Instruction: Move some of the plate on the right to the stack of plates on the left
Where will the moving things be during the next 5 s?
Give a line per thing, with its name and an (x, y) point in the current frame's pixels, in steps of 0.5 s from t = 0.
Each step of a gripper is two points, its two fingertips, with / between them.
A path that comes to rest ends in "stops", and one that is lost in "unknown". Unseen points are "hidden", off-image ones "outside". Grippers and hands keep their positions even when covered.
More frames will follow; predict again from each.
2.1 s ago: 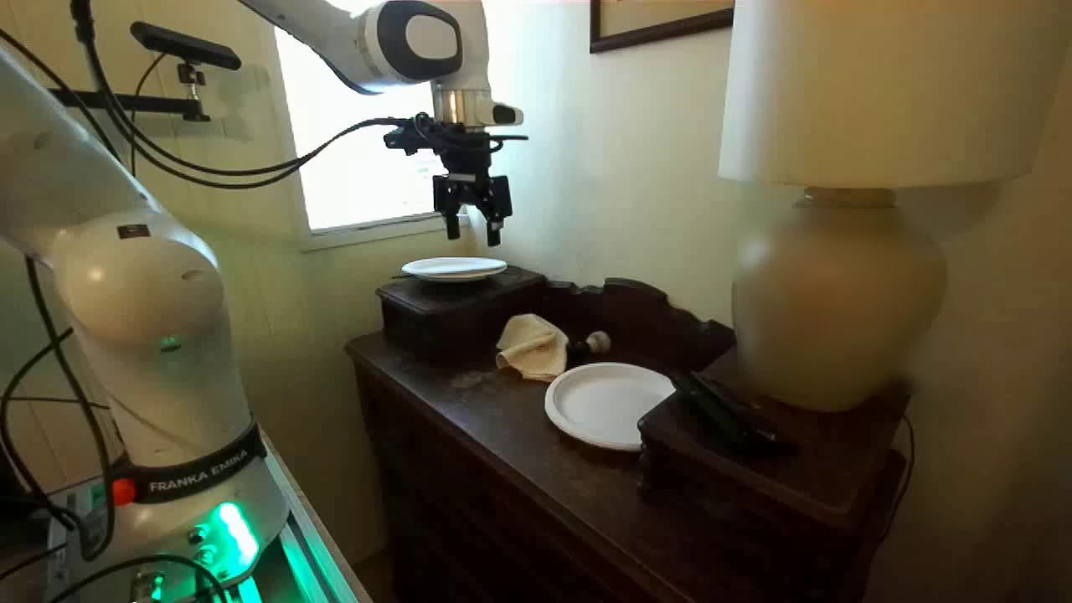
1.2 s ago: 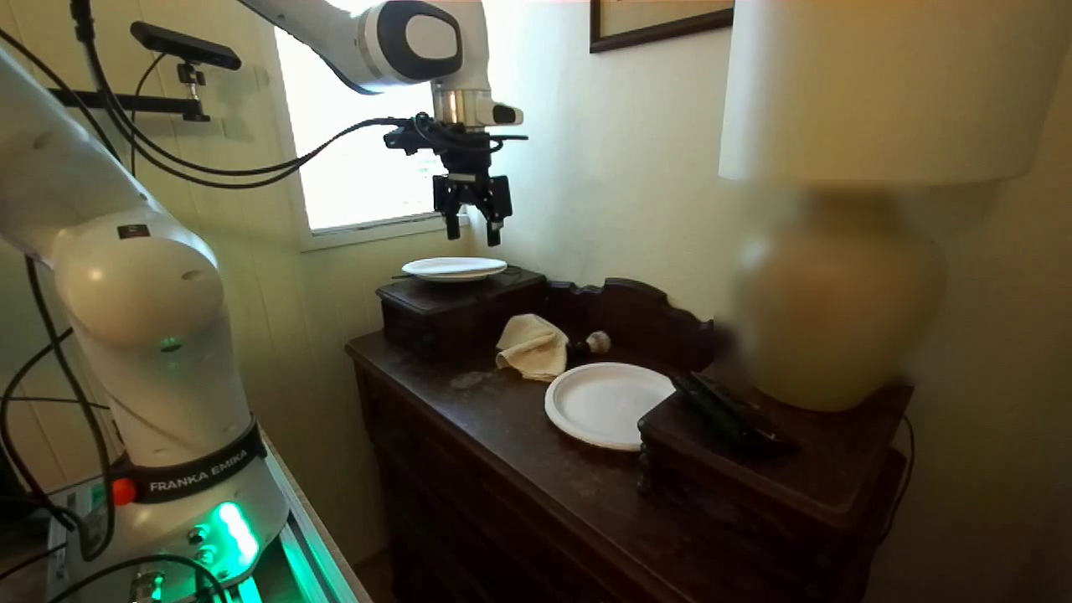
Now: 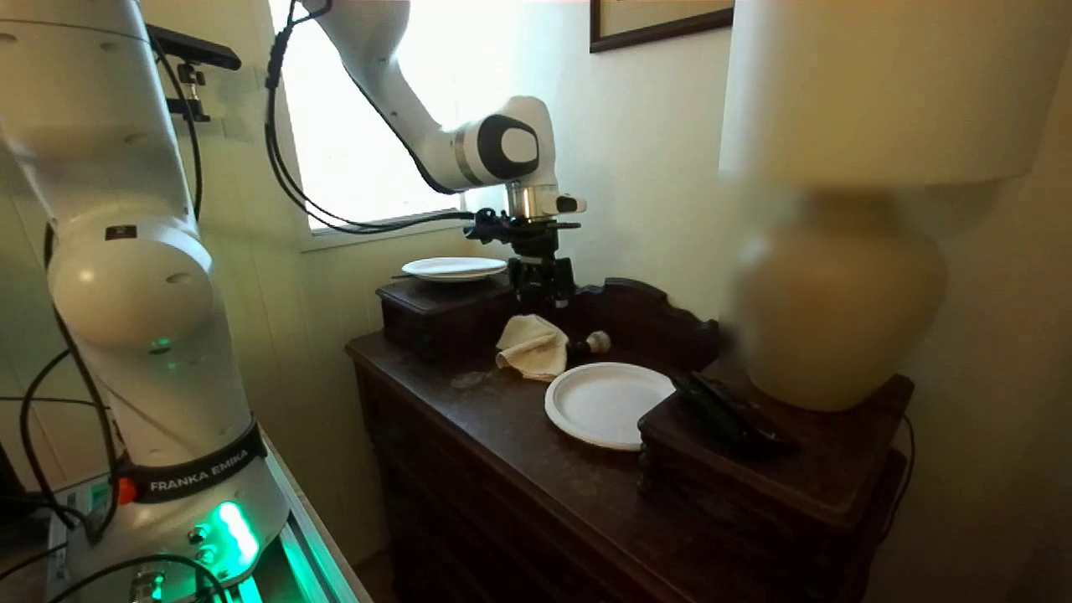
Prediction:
gripper: (559, 321)/(530, 315) (574, 339)/(544, 333) (582, 348)/(554, 341) (599, 374)/(573, 365) (607, 373)/(583, 366) (608, 372)/(588, 366) (608, 368)/(591, 364) (615, 352)/(598, 347) (605, 341)/(593, 337) (588, 340)/(585, 338) (594, 348)/(577, 344)

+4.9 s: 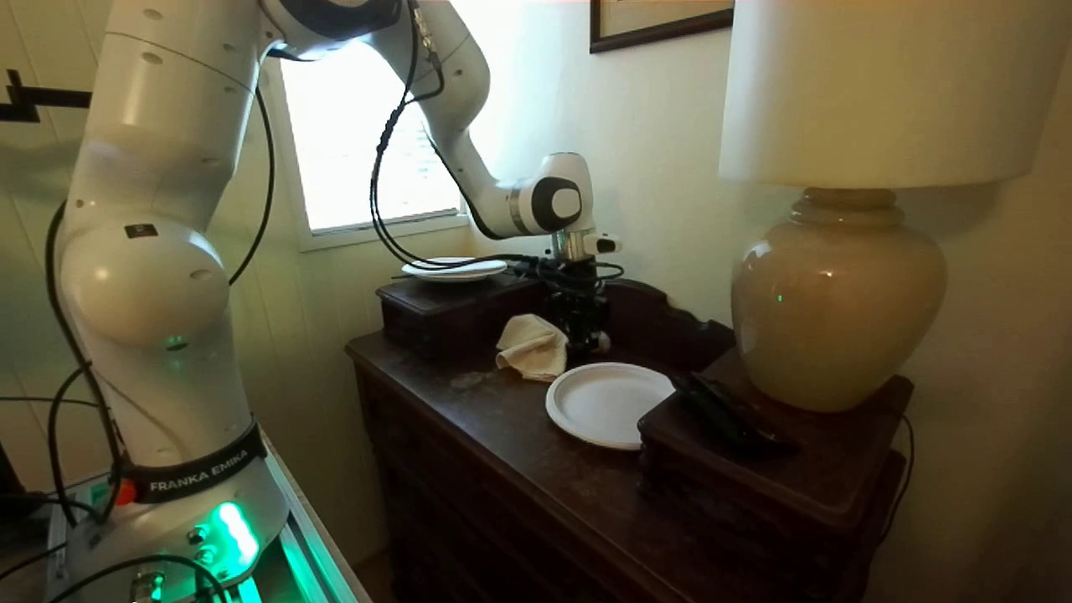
white paper plate: (615, 404) (615, 404) (615, 404) (615, 403) (615, 400) (616, 392) (616, 387) (617, 381) (619, 375) (621, 369) (621, 353)
gripper: (594, 348)/(578, 344) (598, 357)/(578, 355) (602, 367)/(583, 365) (605, 368)/(588, 366) (604, 364)/(589, 363) (611, 344)/(597, 343) (614, 341)/(598, 340) (621, 350)/(602, 346) (620, 347)/(604, 344) (619, 324)/(614, 323) (614, 305)/(609, 305)

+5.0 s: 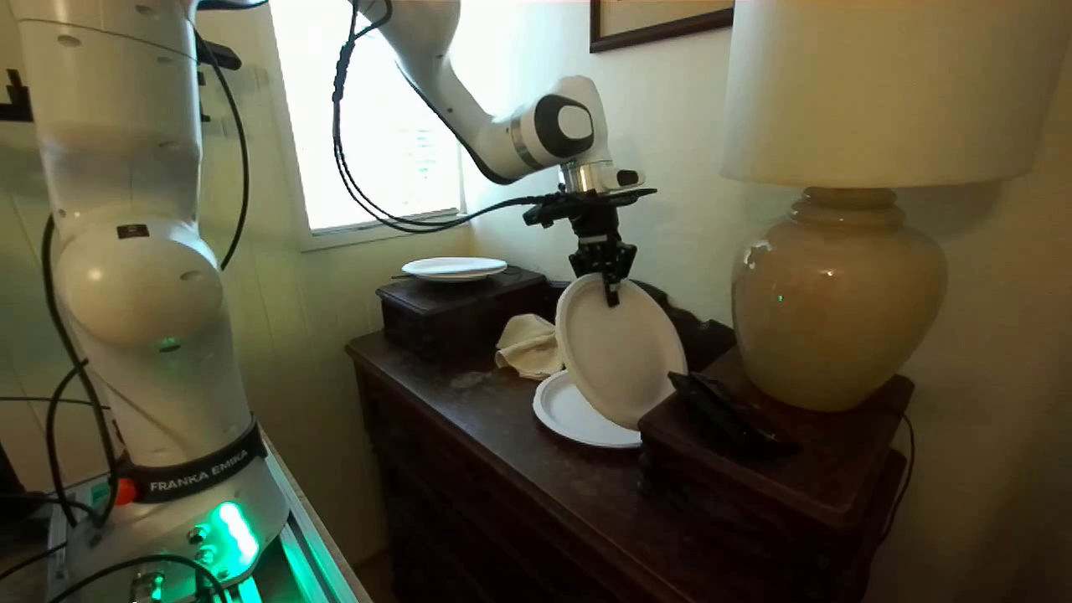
white paper plate: (621, 353) (618, 349) (622, 350) (623, 287) (580, 233) (567, 228) (537, 211) (506, 195) (483, 190) (471, 197) (463, 208)
gripper: (614, 305)/(609, 305) (607, 302)/(601, 302) (606, 314)/(600, 315) (601, 256)/(595, 259) (552, 208)/(547, 211) (539, 202)/(534, 205) (519, 193)/(514, 196) (468, 171)/(463, 174) (462, 170)/(457, 173) (429, 179)/(425, 182) (426, 197)/(422, 200)

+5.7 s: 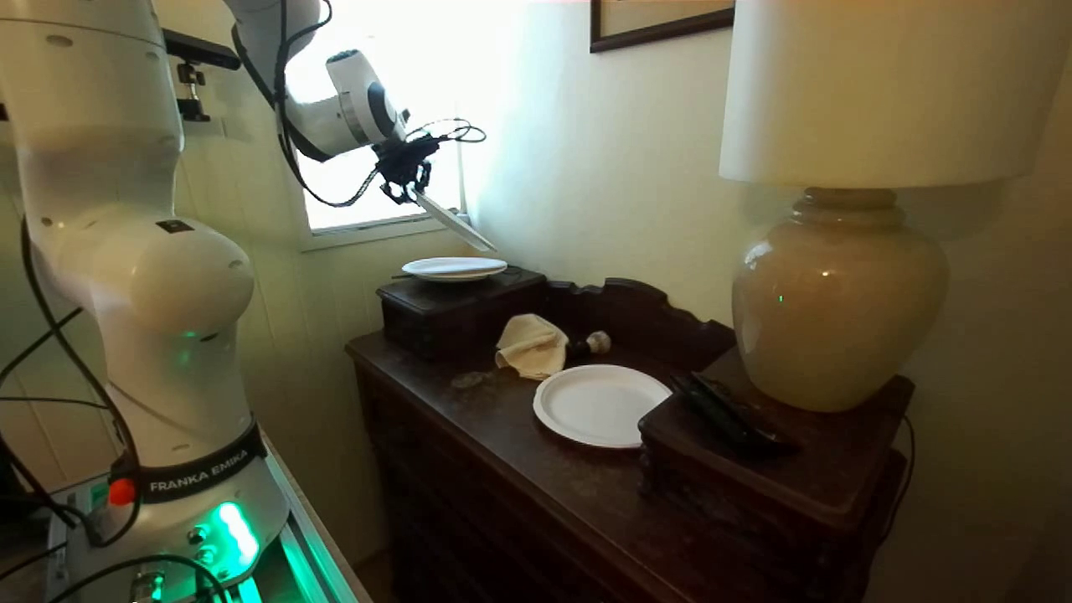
white paper plate: (454, 221) (452, 228) (450, 235) (453, 235) (461, 231) (455, 241) (450, 248) (444, 254) (440, 258) stops
gripper: (424, 203)/(419, 206) (419, 214)/(415, 217) (417, 224)/(413, 227) (423, 223)/(419, 226) (425, 222)/(421, 226) (425, 227)/(414, 237) (425, 226)/(409, 240) (423, 231)/(399, 251) (419, 242)/(392, 261) (418, 254)/(388, 271) (428, 259)/(397, 275)

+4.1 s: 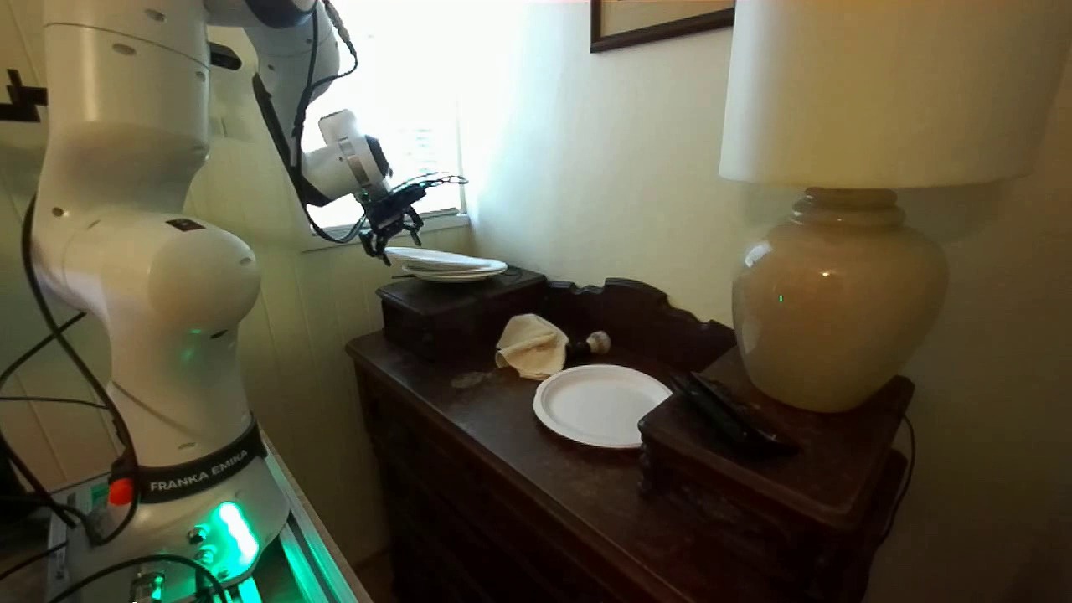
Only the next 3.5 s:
gripper: (418, 245)/(390, 263) (419, 256)/(389, 273) (432, 258)/(400, 274) (438, 258)/(406, 275) (444, 259)/(412, 277) (445, 253)/(412, 269) (419, 250)/(384, 261) (394, 223)/(355, 229)

